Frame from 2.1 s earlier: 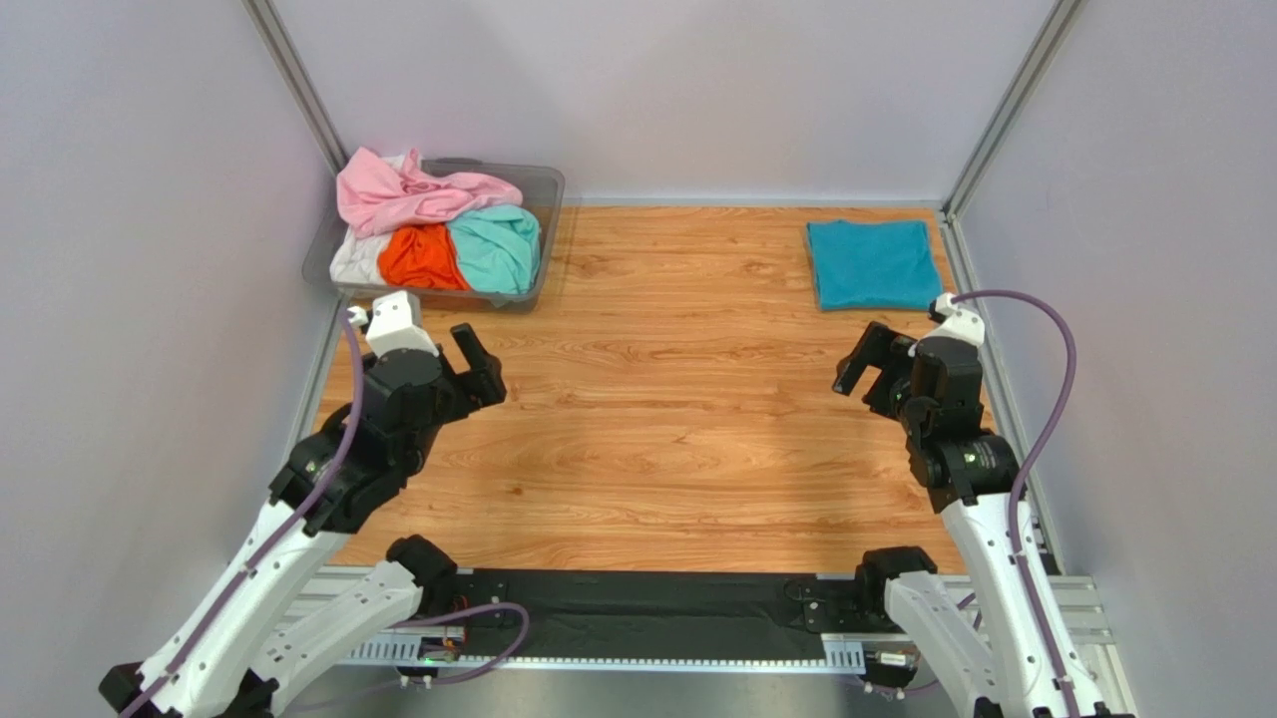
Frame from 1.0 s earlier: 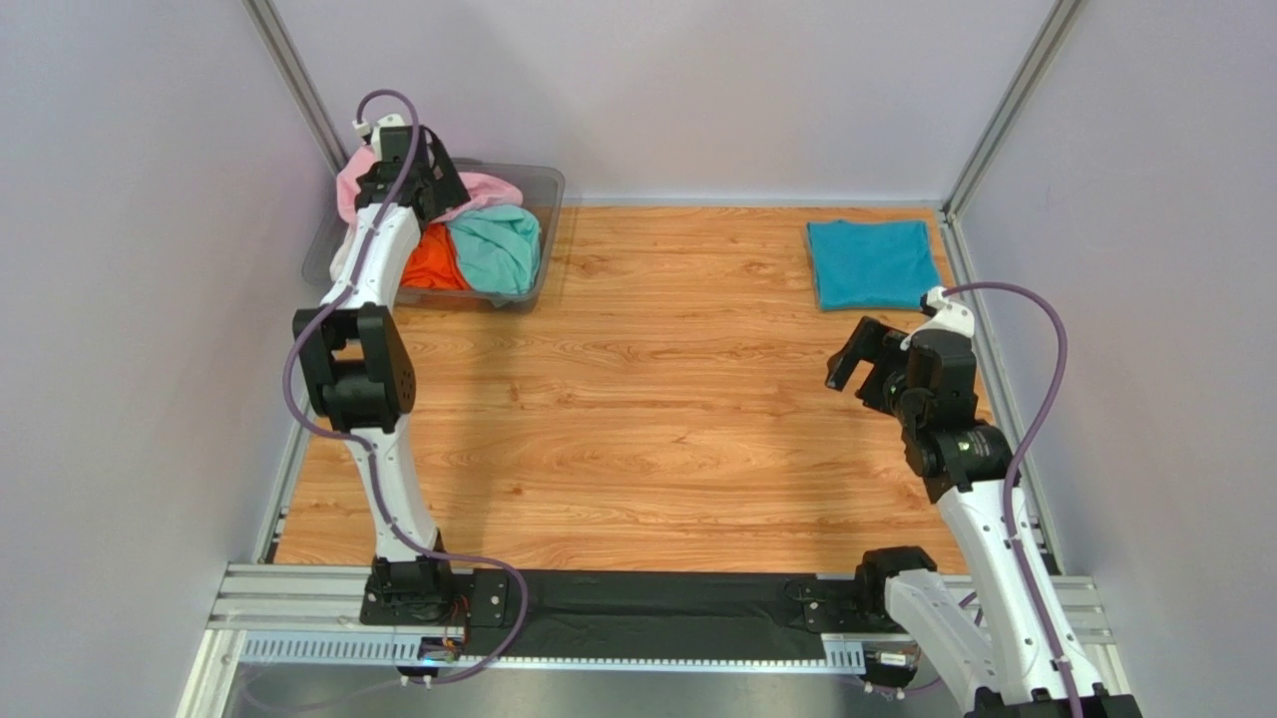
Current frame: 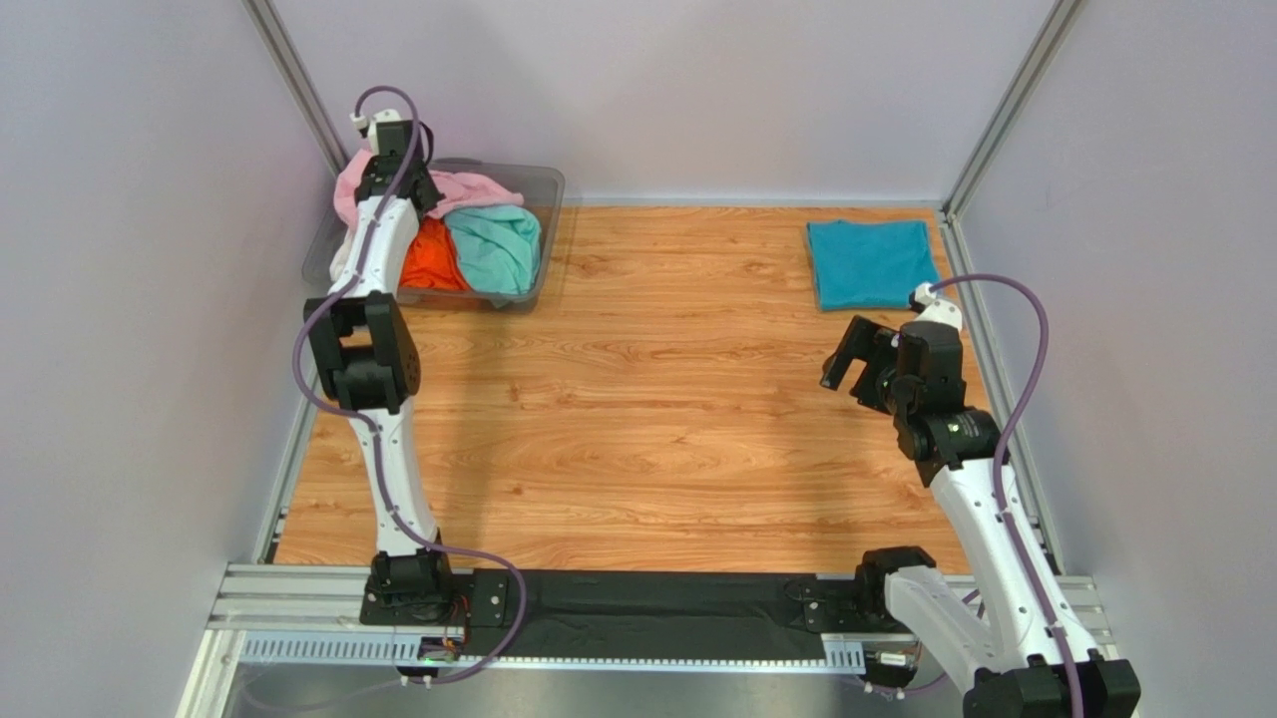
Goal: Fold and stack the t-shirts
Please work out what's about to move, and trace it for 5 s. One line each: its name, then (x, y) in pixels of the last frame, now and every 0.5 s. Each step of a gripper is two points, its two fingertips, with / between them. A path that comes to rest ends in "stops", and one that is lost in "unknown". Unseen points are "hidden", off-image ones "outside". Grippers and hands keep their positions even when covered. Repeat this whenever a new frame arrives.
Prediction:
pink t-shirt: (411, 193) (433, 162) (543, 241) (651, 413) (657, 439) (657, 439) (657, 439) (656, 439) (659, 428) (653, 421) (637, 419)
robot's left gripper: (418, 202)/(418, 202) (397, 86)/(397, 86) (519, 121)/(519, 121) (553, 381)/(605, 378) (541, 470)/(590, 464) (589, 546)/(629, 552) (618, 553)/(650, 560) (619, 560)/(626, 562) (604, 503)/(604, 503) (551, 419)/(551, 419) (525, 385)/(525, 385)
robot's right gripper: (829, 363)/(885, 384) (828, 360)/(884, 379) (828, 358)/(884, 375) (838, 366)/(894, 385) (797, 390)/(847, 407) (784, 417)/(831, 435) (783, 418)/(830, 435) (783, 417)/(831, 435) (752, 443)/(800, 449) (716, 495)/(765, 482) (681, 509)/(726, 487)

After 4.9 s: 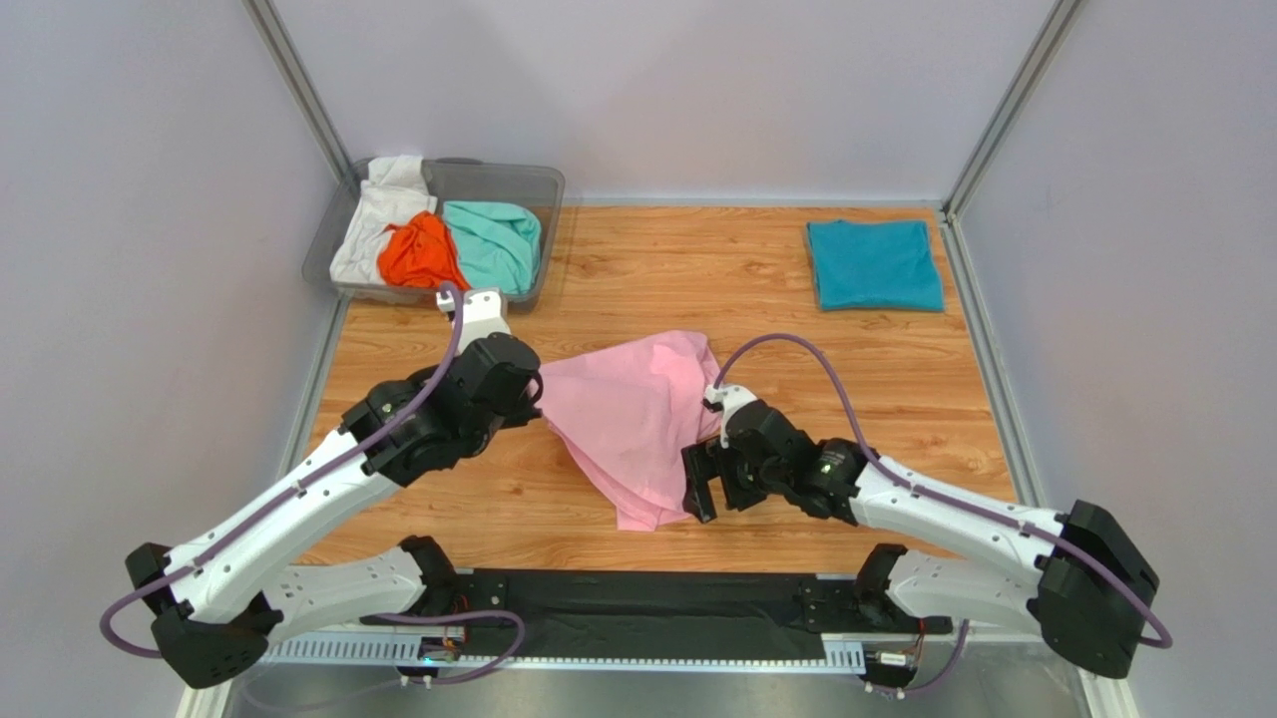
pink t-shirt: (638, 419) (625, 413) (612, 400) (618, 390) (626, 382) (626, 377) (618, 373) (646, 338) (680, 294) (676, 339) (651, 393)
robot's left gripper: (526, 388)/(526, 388) (543, 349)/(543, 349) (616, 268)/(616, 268) (627, 246)/(627, 246) (633, 229)/(633, 229) (630, 226)/(630, 226) (589, 221)/(589, 221) (543, 219)/(543, 219) (472, 166)/(472, 166) (379, 200)/(379, 200) (513, 117)/(513, 117)
robot's right gripper: (684, 506)/(731, 485) (657, 526)/(698, 493) (642, 508)/(685, 474) (644, 538)/(681, 497) (623, 541)/(661, 500) (597, 508)/(626, 485) (672, 472)/(672, 472) (802, 329)/(802, 329) (916, 168)/(916, 168) (1000, 219)/(1000, 219) (860, 150)/(861, 150)

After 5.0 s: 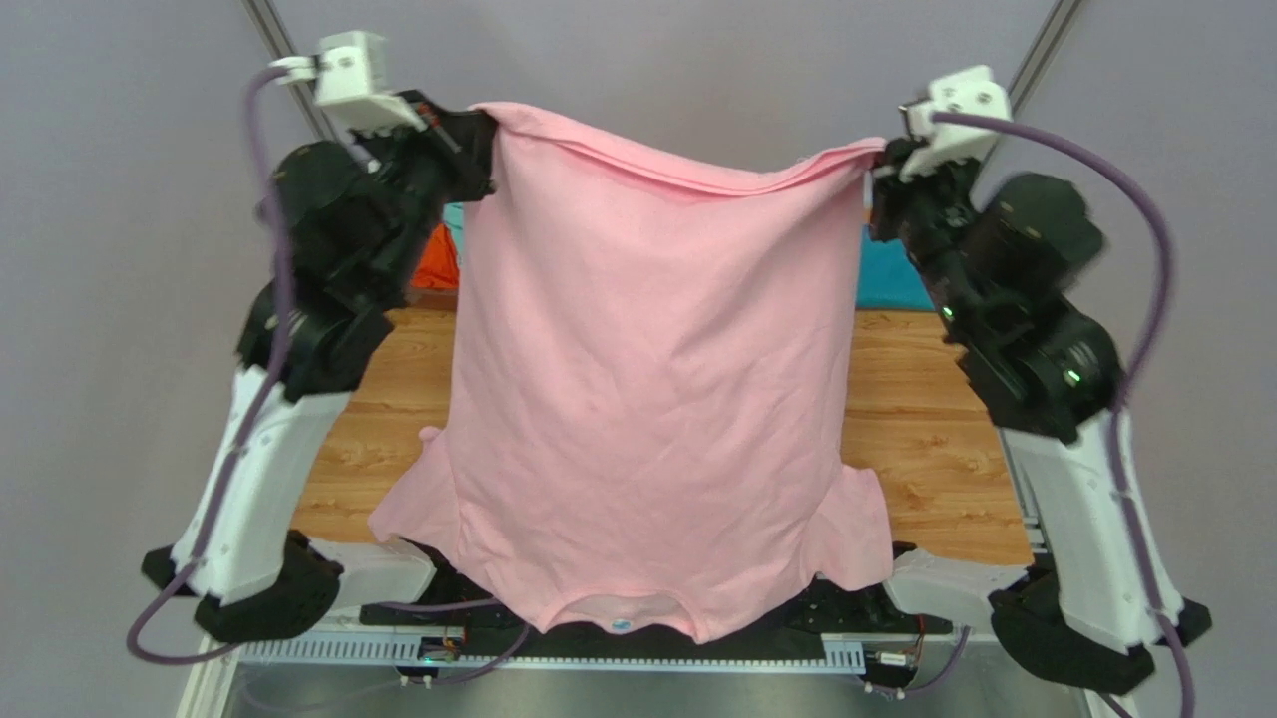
pink t-shirt: (651, 389) (658, 461) (658, 450) (658, 447) (661, 445) (676, 436) (697, 433) (698, 433) (698, 432) (685, 418) (677, 428)
robot's left gripper: (498, 111)/(498, 111) (555, 293)/(606, 293) (542, 337)/(596, 331) (521, 481)/(572, 468) (528, 469)/(580, 456) (571, 390)/(622, 385) (631, 311)/(679, 313) (577, 336)/(630, 337) (565, 402)/(616, 400) (549, 375)/(598, 369) (539, 382)/(589, 376)
robot's right gripper: (870, 147)/(871, 147) (757, 304)/(805, 294) (749, 320)/(801, 315) (721, 353)/(770, 346) (722, 398)/(770, 398) (713, 475)/(762, 478) (715, 472)/(769, 477) (773, 421)/(829, 437) (778, 416)/(831, 433) (765, 448)/(815, 466) (767, 463)/(818, 482)

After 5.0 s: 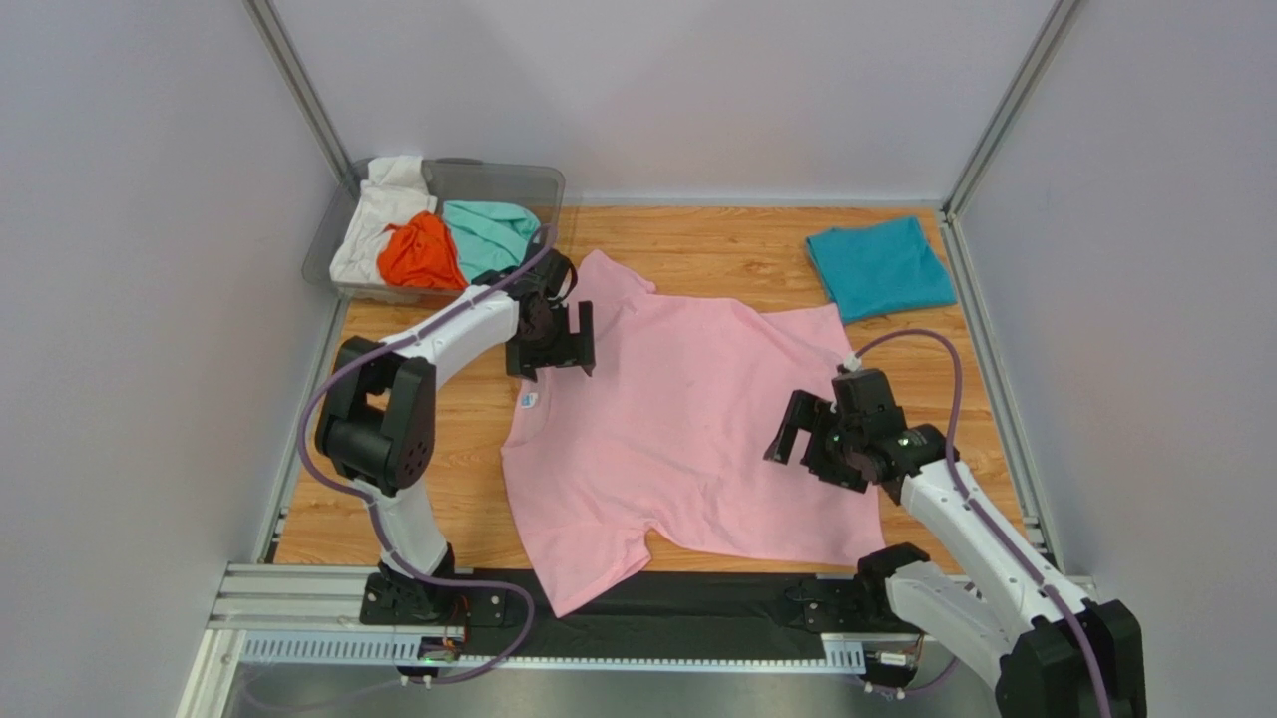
pink t-shirt: (676, 429) (676, 429) (676, 429) (681, 419) (691, 401) stops
robot's left gripper: (539, 379)/(589, 373) (568, 326)/(617, 319) (580, 317)/(626, 312) (579, 310)/(624, 304) (583, 297)/(628, 289) (574, 267)/(624, 259) (544, 491)/(599, 494) (543, 565)/(590, 568) (558, 578)/(583, 579) (578, 576)/(578, 576) (574, 563)/(574, 563)
robot's right gripper: (767, 455)/(819, 475) (781, 330)/(830, 352) (776, 312)/(823, 327) (788, 291)/(834, 307) (794, 281)/(840, 295) (785, 265)/(834, 274) (793, 354)/(843, 372) (818, 385)/(866, 414) (850, 398)/(899, 435) (846, 448)/(885, 495) (839, 492)/(873, 541)

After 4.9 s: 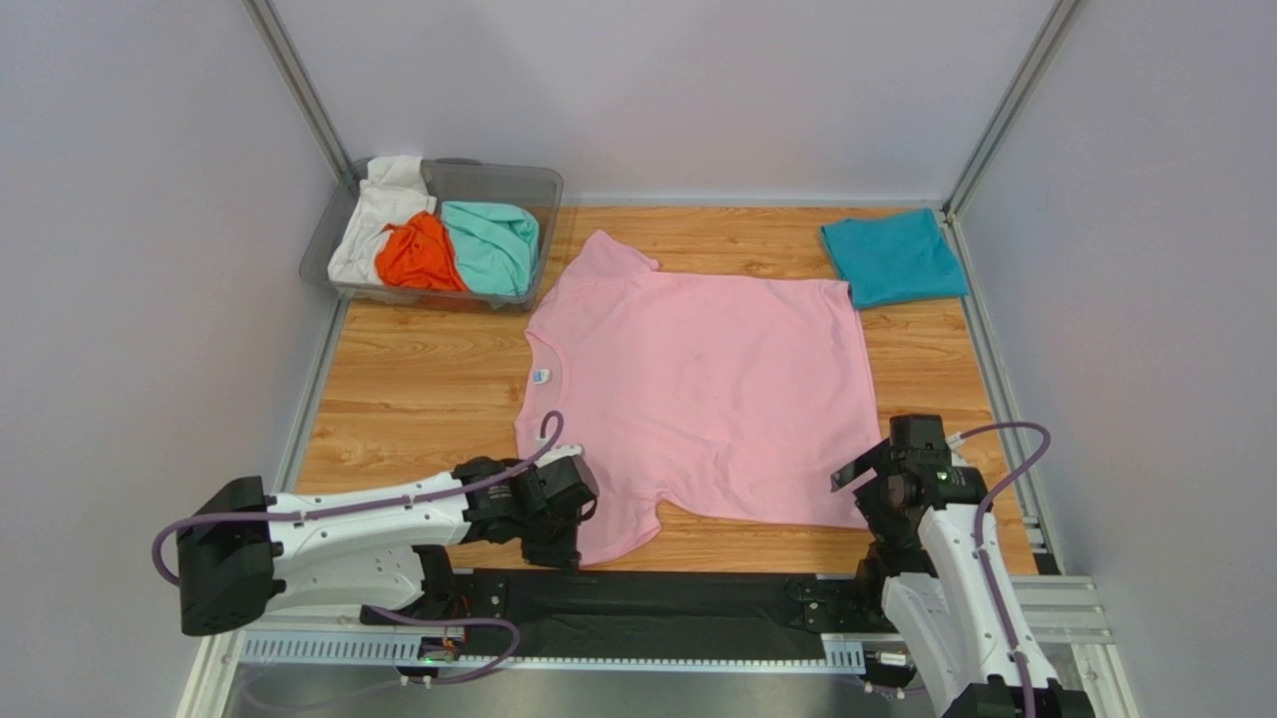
pink t-shirt: (692, 399) (692, 399) (692, 397) (696, 385) (696, 368) (694, 359) (692, 354) (692, 353) (692, 353) (687, 394) (681, 432)
robot's left gripper: (576, 564)/(576, 564) (564, 558)/(564, 558) (561, 550)/(561, 550) (573, 505)/(573, 505) (577, 431)/(577, 431) (570, 378)/(570, 378) (569, 349)/(569, 349) (545, 333)/(596, 328) (567, 398)/(614, 390) (551, 449)/(598, 436) (528, 494)/(578, 480)
robot's right gripper: (837, 492)/(873, 542) (843, 492)/(868, 532) (855, 513)/(855, 513) (857, 475)/(857, 475) (852, 415)/(852, 415) (843, 385)/(843, 385) (839, 375)/(840, 376) (829, 332)/(870, 370) (792, 380)/(837, 410) (795, 411)/(840, 443) (803, 457)/(850, 492)

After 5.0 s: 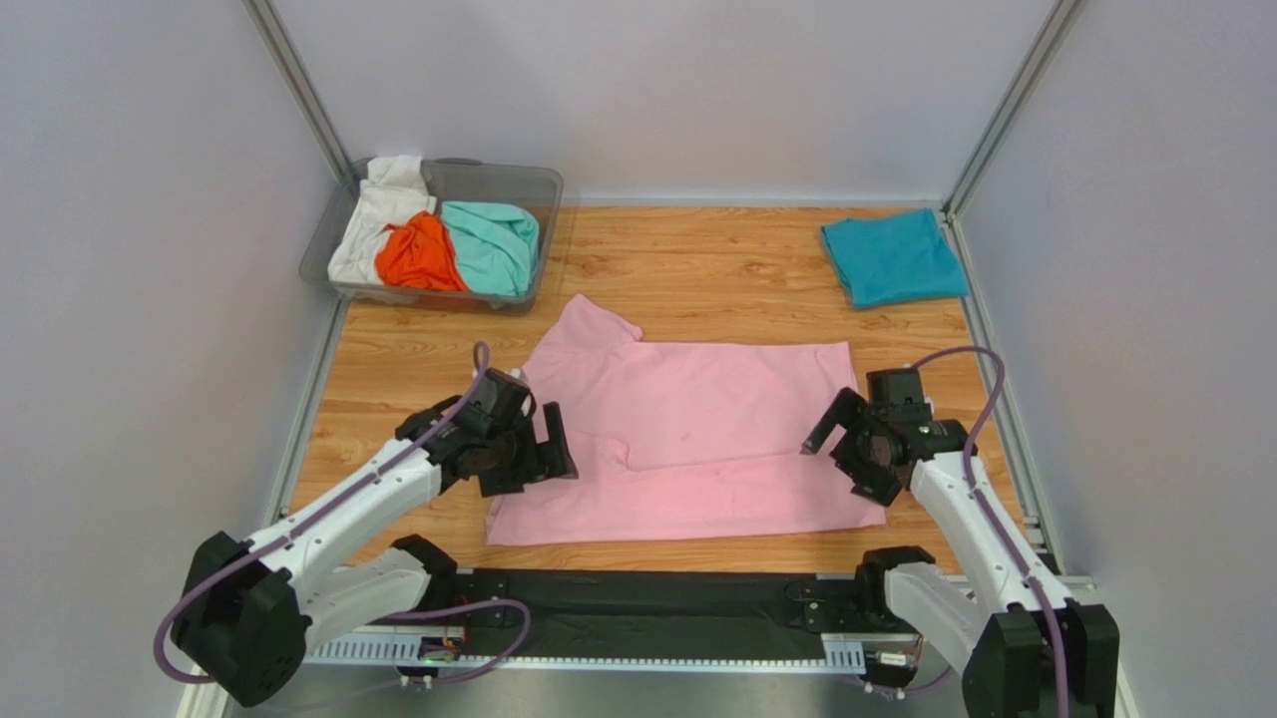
pink t-shirt: (680, 435) (680, 435) (680, 435) (680, 435) (680, 435) (680, 435) (680, 435) (681, 436) (686, 443) (691, 457) (696, 466)
robot's left gripper: (524, 486)/(575, 472) (530, 353)/(585, 341) (563, 289)/(598, 284) (568, 295)/(587, 294) (580, 296)/(580, 296) (586, 303)/(586, 303) (589, 298)/(589, 298) (586, 313)/(586, 313) (572, 353)/(572, 353) (552, 404)/(552, 404) (554, 450)/(554, 450)
robot's right gripper: (805, 451)/(852, 487) (842, 362)/(894, 397) (831, 352)/(883, 381) (832, 351)/(882, 380) (833, 348)/(882, 377) (829, 328)/(856, 343) (844, 347)/(851, 351) (850, 344)/(850, 344) (856, 342)/(856, 342) (859, 348)/(859, 348) (861, 358)/(861, 358)

